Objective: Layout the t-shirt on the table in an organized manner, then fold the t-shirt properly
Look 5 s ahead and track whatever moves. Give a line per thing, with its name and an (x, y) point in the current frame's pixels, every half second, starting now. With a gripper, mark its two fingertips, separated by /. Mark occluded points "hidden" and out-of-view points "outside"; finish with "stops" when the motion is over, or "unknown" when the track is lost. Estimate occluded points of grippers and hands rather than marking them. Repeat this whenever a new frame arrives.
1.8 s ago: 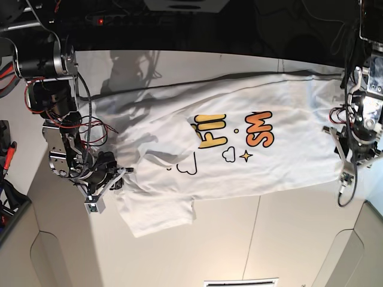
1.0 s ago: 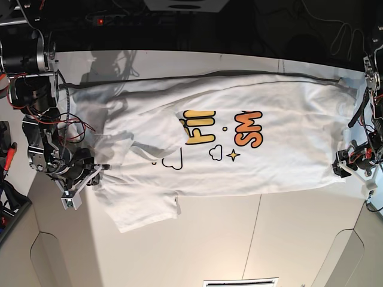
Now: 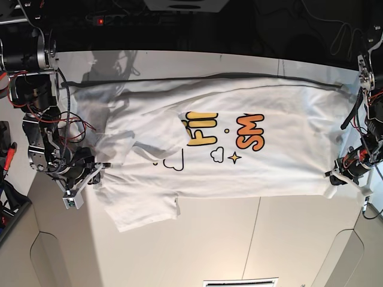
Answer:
white printed t-shirt: (205, 143) (210, 138) (201, 117) (198, 105) (200, 102) stops
robot's left gripper: (335, 177)/(334, 178) (346, 179)/(345, 179) (342, 139)/(342, 140) (343, 123)/(343, 123) (344, 121)/(343, 122) (344, 119)/(343, 120) (348, 127)/(346, 131) (352, 139)/(348, 143) stops
robot's right gripper: (93, 179)/(92, 179) (84, 181)/(83, 181) (69, 143)/(68, 143) (73, 121)/(73, 121) (69, 132)/(68, 132) (80, 96)/(79, 96) (79, 109)/(62, 113) (75, 131)/(56, 135) (88, 150)/(70, 149) (110, 148)/(109, 148) (112, 160)/(111, 160)

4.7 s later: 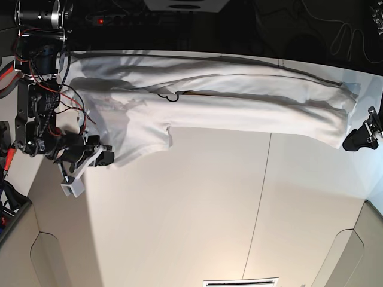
white printed t-shirt: (200, 102) (203, 100) (206, 98) (208, 96) (208, 96) (208, 96) (208, 98) (183, 96) (169, 95) (162, 94) (160, 92)
robot's left gripper: (351, 138)/(347, 142) (351, 138)/(347, 142) (351, 138)/(347, 142) (356, 144)/(352, 148) (363, 111)/(356, 121) (342, 102)/(332, 111) (330, 110)/(329, 111) (270, 109)/(269, 108) (218, 99)/(217, 99) (215, 102)/(206, 99) (212, 101)/(205, 97)
robot's right gripper: (107, 162)/(106, 162) (125, 128)/(124, 128) (137, 91)/(137, 92) (152, 94)/(137, 102) (161, 92)/(145, 100) (170, 84)/(155, 91) (170, 86)/(155, 93) (171, 91)/(157, 98) (172, 92)/(157, 99) (173, 96)/(158, 103) (153, 129)/(138, 134)

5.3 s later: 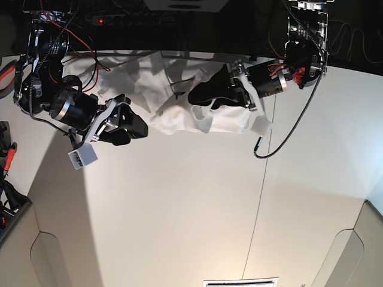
white printed t-shirt: (160, 92) (161, 92) (161, 91) (162, 91) (162, 91) (162, 93) (157, 100) (176, 100) (195, 100) (212, 97) (215, 99)
robot's left gripper: (206, 99)/(195, 95) (190, 103)/(180, 96) (202, 104)/(201, 104) (208, 102)/(208, 101) (208, 102)/(208, 101) (208, 102)/(208, 101) (215, 98)/(214, 98) (197, 98)/(196, 98) (250, 101)/(249, 101) (246, 77)/(245, 76) (246, 86)/(246, 85)
robot's right gripper: (140, 137)/(125, 142) (140, 137)/(125, 142) (78, 148)/(63, 148) (61, 112)/(50, 106) (69, 98)/(58, 92) (91, 96)/(79, 92) (66, 119)/(65, 119) (143, 125)/(142, 125) (174, 120)/(172, 121) (202, 114)/(201, 114) (227, 104)/(226, 105)

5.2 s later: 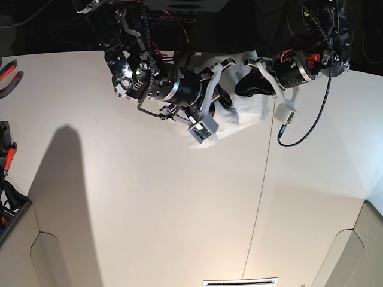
white printed t-shirt: (217, 100) (223, 100) (229, 100) (225, 100) (222, 100) (221, 100) (222, 100) (223, 100) (223, 100) (224, 100) (225, 103)
robot's left gripper: (242, 89)/(241, 88) (245, 93)/(244, 93) (261, 103)/(260, 103) (289, 117)/(288, 117) (233, 135)/(232, 134) (209, 120)/(208, 119) (221, 110)/(220, 109) (230, 102)/(230, 102) (229, 122)/(228, 122) (308, 135)/(307, 135) (313, 127)/(312, 127)
robot's right gripper: (224, 110)/(222, 111) (250, 102)/(235, 112) (267, 111)/(252, 123) (263, 130)/(248, 143) (174, 188)/(174, 188) (204, 145)/(204, 145) (206, 127)/(206, 127) (206, 127)/(206, 127) (217, 160)/(217, 160) (227, 107)/(227, 107) (218, 91)/(218, 91)

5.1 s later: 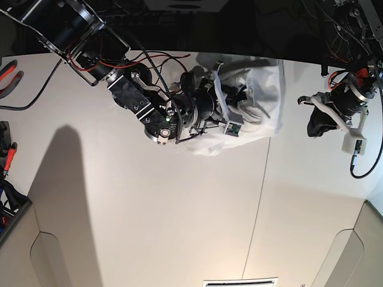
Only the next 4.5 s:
white printed t-shirt: (226, 103) (147, 130) (68, 157) (59, 157) stops
robot's left gripper: (312, 129)/(311, 129) (309, 132)/(308, 132) (305, 136)/(304, 136) (304, 137)/(303, 137) (306, 140)/(306, 140) (308, 134)/(307, 134) (328, 56)/(327, 56) (346, 8)/(346, 8) (253, 5)/(252, 5) (228, 15)/(227, 15)
robot's right gripper: (215, 93)/(215, 93) (108, 156)/(108, 156) (67, 152)/(66, 152) (50, 191)/(50, 191) (71, 223)/(71, 223) (84, 167)/(84, 167) (67, 72)/(67, 73) outside outside (132, 5)/(132, 5)

